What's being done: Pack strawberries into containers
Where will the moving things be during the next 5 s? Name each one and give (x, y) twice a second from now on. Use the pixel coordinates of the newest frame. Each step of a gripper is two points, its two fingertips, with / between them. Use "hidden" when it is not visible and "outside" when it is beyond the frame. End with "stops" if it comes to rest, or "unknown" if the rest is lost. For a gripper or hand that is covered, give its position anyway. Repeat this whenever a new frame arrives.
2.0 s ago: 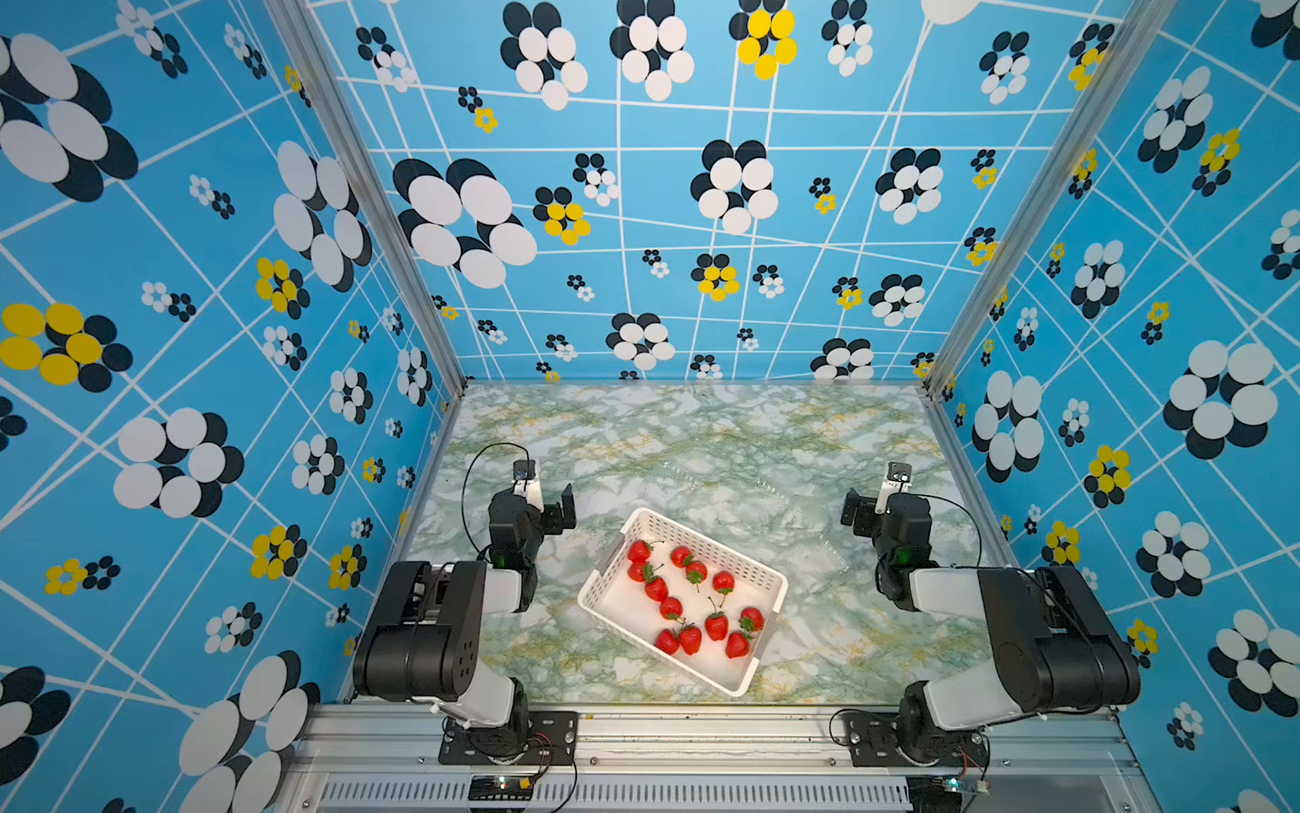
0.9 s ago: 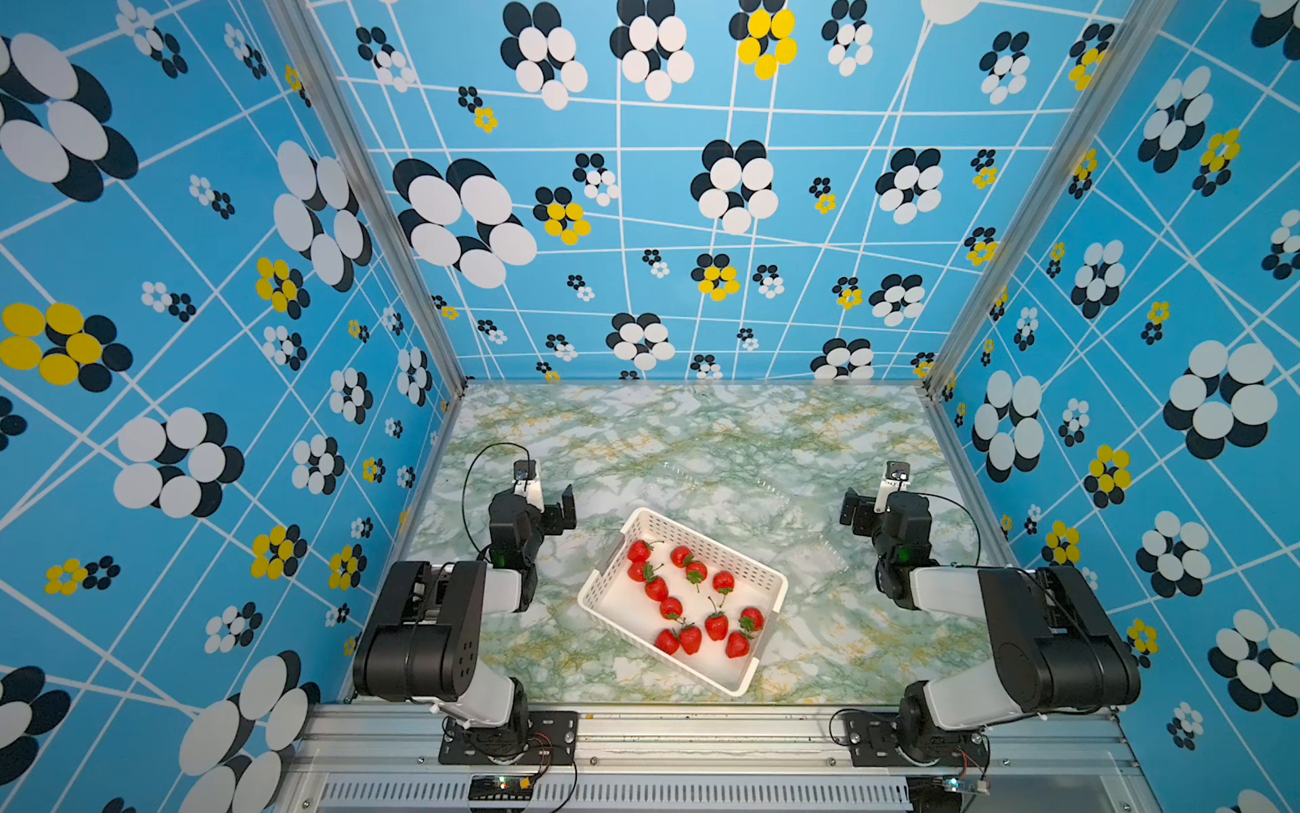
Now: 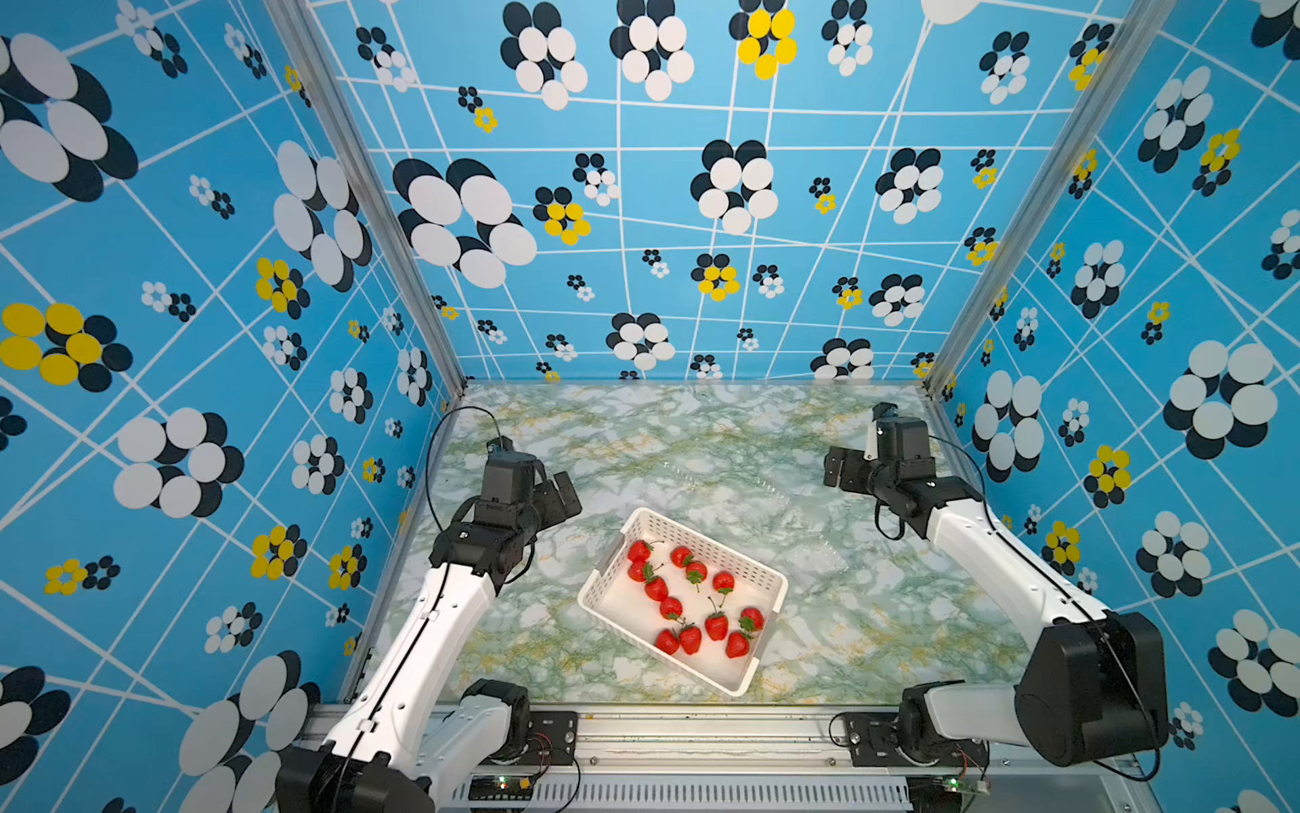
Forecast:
white plastic basket: (682, 600) (682, 600) (682, 600) (681, 599) (676, 597) (646, 583) (615, 557) (609, 539) stops
red strawberry: (723, 581) (723, 581) (723, 581) (723, 581) (719, 579) (691, 571) (662, 545) (652, 530) (652, 530) (652, 530) hidden
red strawberry: (715, 626) (715, 626) (715, 626) (714, 625) (711, 623) (674, 614) (648, 585) (638, 571) stops
red strawberry: (695, 571) (695, 571) (695, 571) (694, 571) (691, 570) (664, 559) (634, 535) (632, 520) stops
red strawberry: (670, 608) (670, 608) (670, 608) (670, 607) (666, 605) (634, 591) (605, 565) (601, 547) stops
red strawberry: (638, 551) (638, 551) (638, 551) (637, 550) (634, 548) (611, 535) (583, 514) (581, 496) (581, 496) (581, 496) hidden
red strawberry: (640, 571) (640, 571) (640, 571) (639, 571) (634, 568) (611, 553) (583, 533) (581, 514) stops
red strawberry: (656, 589) (656, 589) (656, 589) (655, 589) (650, 586) (624, 571) (595, 549) (591, 530) stops
red strawberry: (680, 555) (680, 555) (680, 555) (680, 555) (677, 554) (652, 543) (624, 520) (620, 506) stops
red strawberry: (666, 640) (666, 640) (666, 640) (665, 640) (660, 639) (626, 622) (601, 596) (589, 575) stops
red strawberry: (689, 638) (689, 638) (689, 638) (687, 638) (682, 637) (648, 624) (622, 598) (611, 577) stops
red strawberry: (737, 644) (737, 644) (737, 644) (736, 644) (731, 644) (695, 634) (666, 602) (652, 587) stops
red strawberry: (752, 620) (752, 620) (752, 620) (750, 619) (743, 617) (711, 610) (680, 581) (668, 567) stops
robot's left gripper: (520, 506)/(570, 486) (558, 577)/(613, 559) (569, 580)/(622, 566) (572, 581)/(617, 571) (571, 580)/(604, 573) (550, 564)/(579, 556) (523, 550)/(553, 538) (518, 522)/(550, 513) (507, 501)/(548, 489) (540, 489)/(582, 476) (553, 512)/(593, 499)
robot's right gripper: (828, 460)/(878, 468) (791, 487)/(839, 490) (791, 491)/(840, 492) (792, 491)/(841, 492) (794, 492)/(843, 492) (796, 495)/(845, 495) (798, 491)/(848, 491) (787, 497)/(835, 493) (723, 501)/(759, 485) (649, 525)/(675, 508) (645, 543)/(666, 531)

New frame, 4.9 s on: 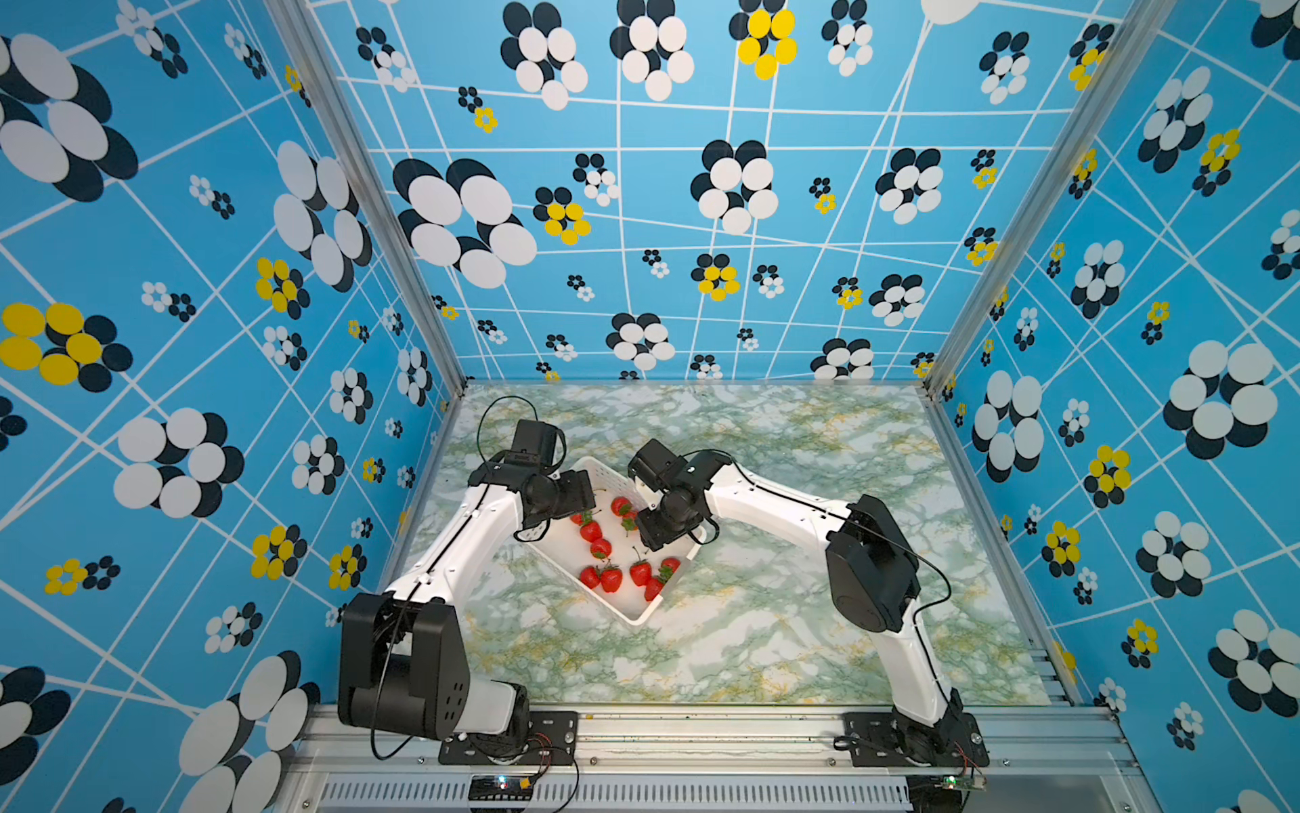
robot's left gripper: (551, 510)/(591, 497) (556, 512)/(595, 499) (558, 515)/(596, 502) (559, 515)/(597, 503) (560, 516)/(598, 504) (560, 516)/(598, 504) (585, 498)/(624, 491) (626, 486)/(665, 485) stops
robot's right gripper: (645, 542)/(666, 530) (646, 540)/(667, 529) (646, 530)/(668, 519) (646, 527)/(664, 519) (646, 527)/(663, 519) (647, 519)/(665, 511) (686, 510)/(706, 502) (774, 553)/(796, 551) (799, 564)/(821, 565) (802, 565)/(823, 567) (793, 559)/(829, 562)

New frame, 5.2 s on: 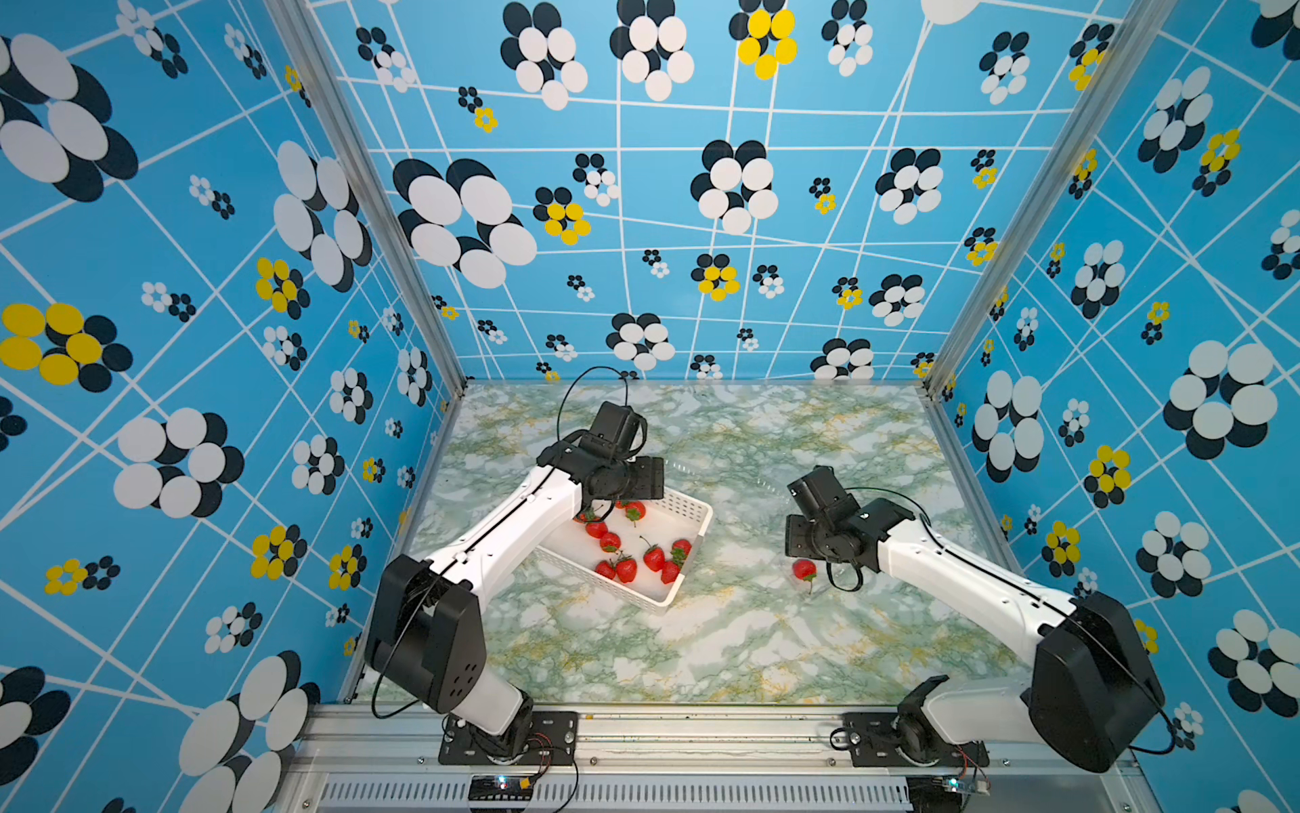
red strawberry: (654, 557) (654, 557) (654, 557) (654, 557) hidden hidden hidden hidden hidden hidden (825, 579)
robot's left gripper: (622, 482)/(663, 481) (578, 495)/(620, 488) (568, 511)/(609, 502) (572, 512)/(612, 502) (573, 513)/(613, 504) (573, 514)/(613, 504) (616, 502)/(656, 499) (710, 498)/(749, 507) (723, 503)/(763, 514) (722, 502)/(761, 513) (711, 503)/(751, 513)
robot's right gripper: (790, 537)/(824, 541) (674, 522)/(701, 514) (640, 543)/(663, 533) (644, 555)/(667, 545) (646, 563)/(665, 554) (648, 554)/(666, 545) (706, 514)/(726, 509) (806, 556)/(827, 559) (822, 566)/(843, 572) (815, 565)/(836, 569) (809, 564)/(837, 570)

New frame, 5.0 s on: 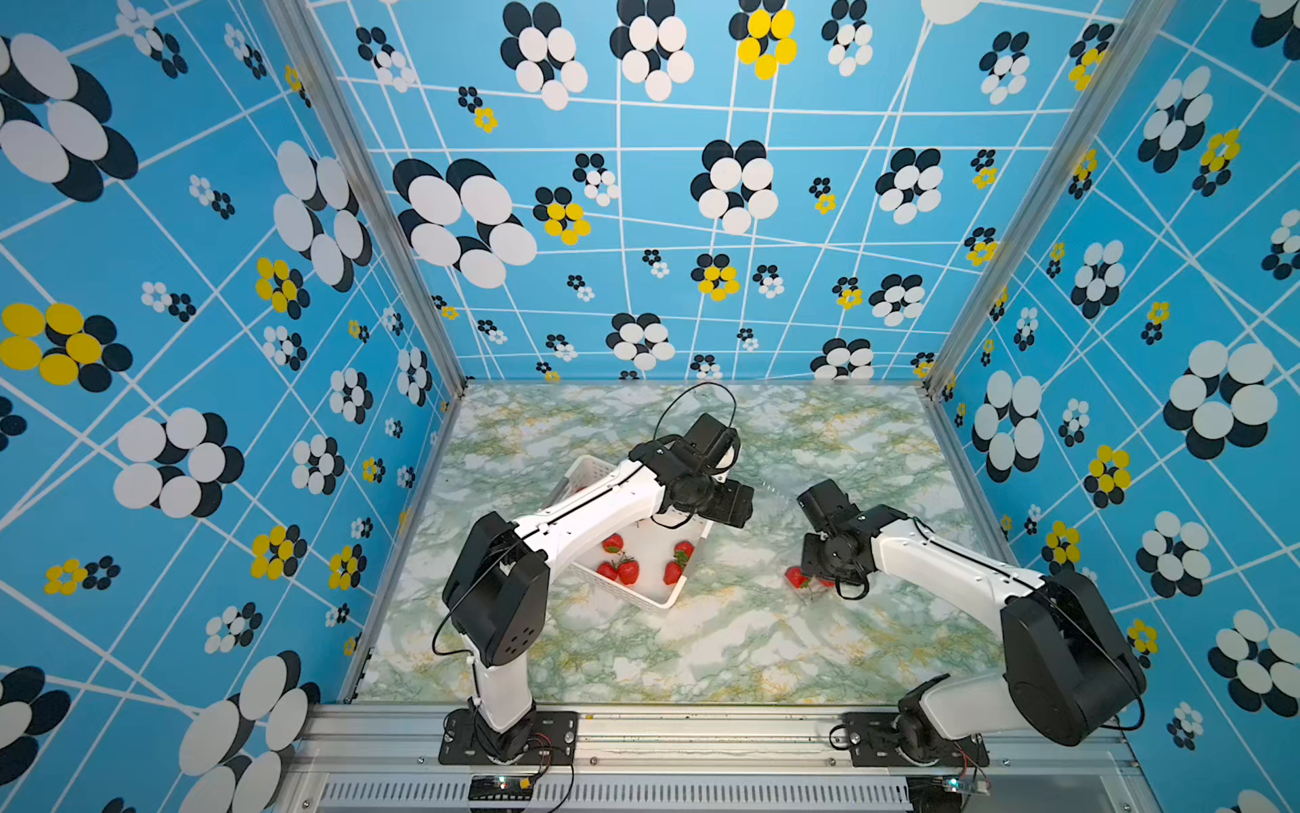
robot's left gripper: (711, 503)/(751, 513) (685, 495)/(725, 503) (606, 494)/(648, 492) (583, 508)/(624, 501) (577, 503)/(617, 495) (578, 505)/(617, 496) (577, 507)/(616, 497) (576, 508)/(615, 498) (575, 508)/(614, 498) (594, 502)/(633, 496) (668, 487)/(707, 491)
robot's right gripper: (809, 564)/(837, 570) (796, 526)/(824, 531) (681, 507)/(705, 501) (651, 518)/(674, 509) (629, 521)/(655, 509) (627, 517)/(656, 504) (626, 513)/(652, 501) (624, 503)/(647, 495) (627, 506)/(645, 500) (669, 492)/(688, 486) (786, 541)/(807, 540)

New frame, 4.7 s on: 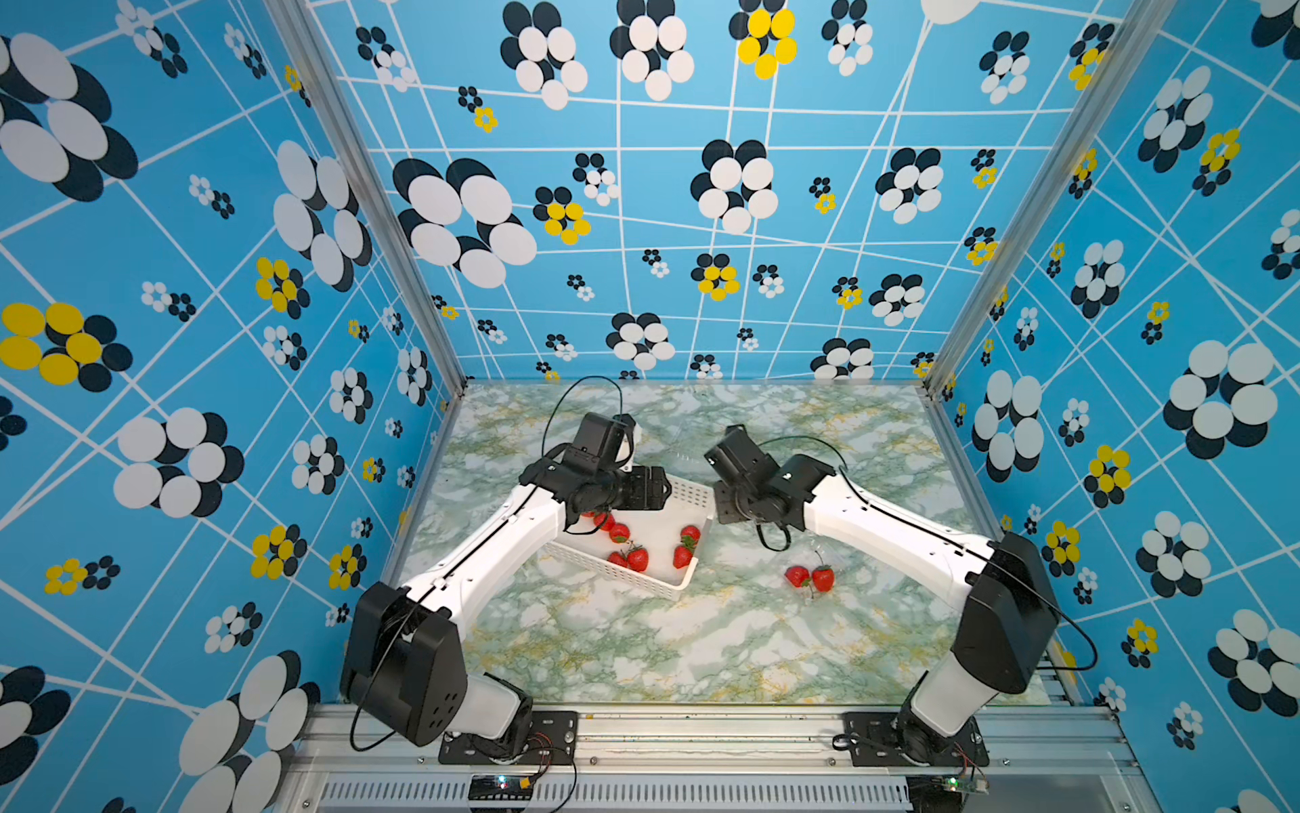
robot's left gripper: (630, 491)/(669, 490) (681, 488)/(721, 493) (679, 487)/(719, 493) (680, 487)/(719, 493) (679, 487)/(719, 492) (637, 483)/(677, 483) (581, 501)/(620, 492) (575, 513)/(614, 503) (556, 513)/(594, 498) stops
robot's right gripper: (723, 499)/(743, 495) (794, 543)/(815, 544) (798, 552)/(819, 553) (795, 552)/(818, 554) (796, 554)/(823, 555) (740, 503)/(767, 501) (633, 500)/(655, 493) (618, 521)/(642, 512) (603, 540)/(626, 531) stops

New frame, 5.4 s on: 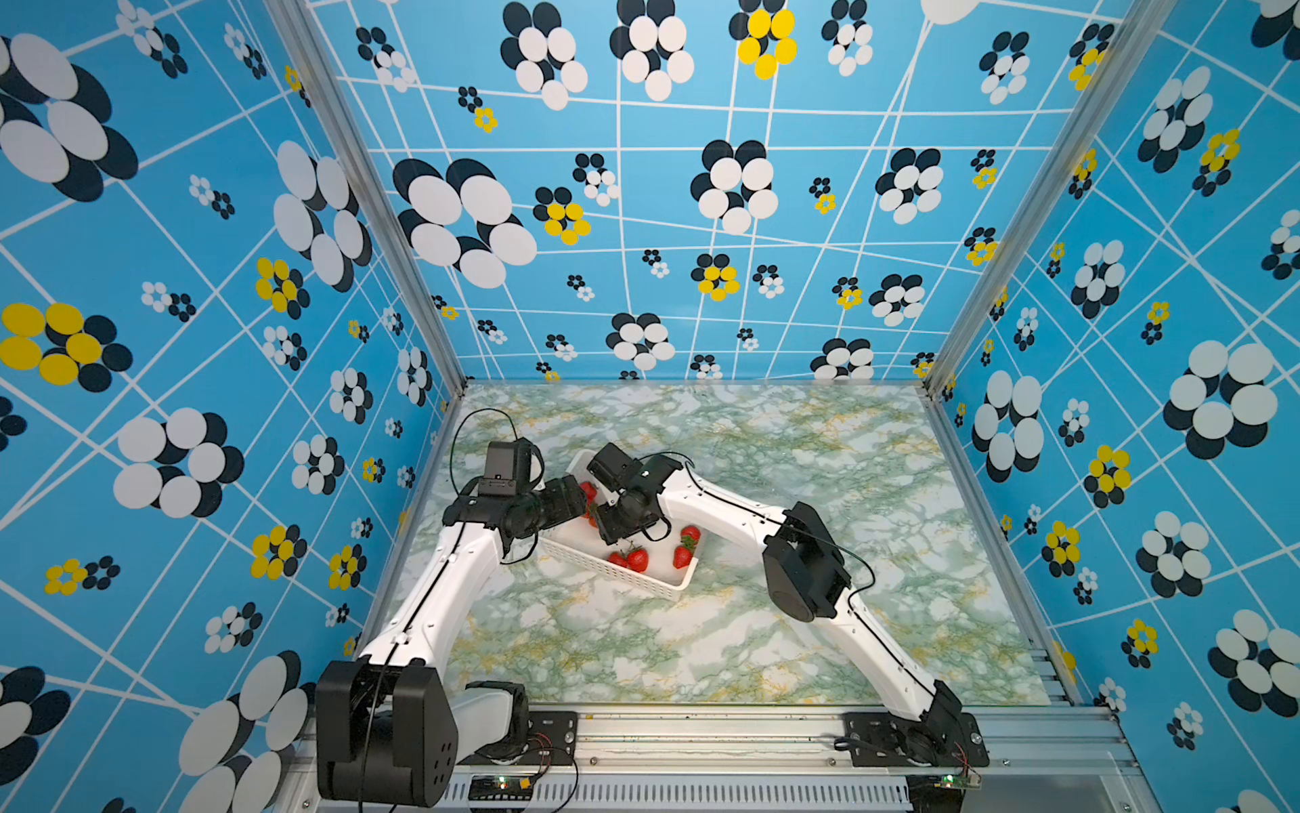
robot's left gripper: (548, 512)/(585, 496) (549, 514)/(585, 498) (551, 513)/(587, 497) (552, 513)/(588, 498) (590, 503)/(628, 495) (681, 495)/(720, 498) (733, 519)/(771, 524) (737, 535)/(775, 539) (739, 537)/(778, 541) (738, 542)/(776, 547) (729, 563)/(766, 569)
robot's right gripper: (603, 535)/(627, 525) (606, 526)/(623, 519) (611, 527)/(627, 520) (619, 520)/(635, 513) (665, 507)/(683, 502) (766, 543)/(786, 542) (780, 557)/(800, 558) (780, 561)/(799, 561) (783, 565)/(803, 566) (781, 567)/(811, 568) (792, 528)/(822, 533)

